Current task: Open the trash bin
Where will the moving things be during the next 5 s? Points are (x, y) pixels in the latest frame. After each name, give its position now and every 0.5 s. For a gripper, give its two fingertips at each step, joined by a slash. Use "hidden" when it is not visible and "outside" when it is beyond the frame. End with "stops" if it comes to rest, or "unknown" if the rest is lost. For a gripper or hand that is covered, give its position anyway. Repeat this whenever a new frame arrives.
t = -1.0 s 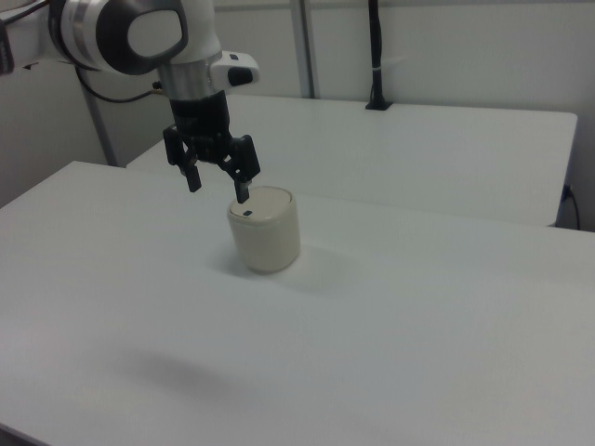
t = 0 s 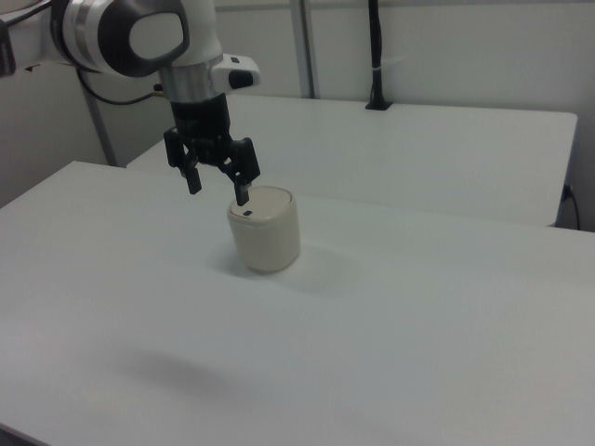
gripper: (243, 201)/(199, 191) (240, 203)/(198, 192) (239, 207)/(202, 198) (233, 211)/(215, 207) (255, 199)/(248, 197) (273, 188)/(267, 187) (257, 206)/(252, 205) (258, 205)/(252, 204) (260, 185)/(247, 182) (247, 196)/(206, 187) (241, 200)/(200, 191)

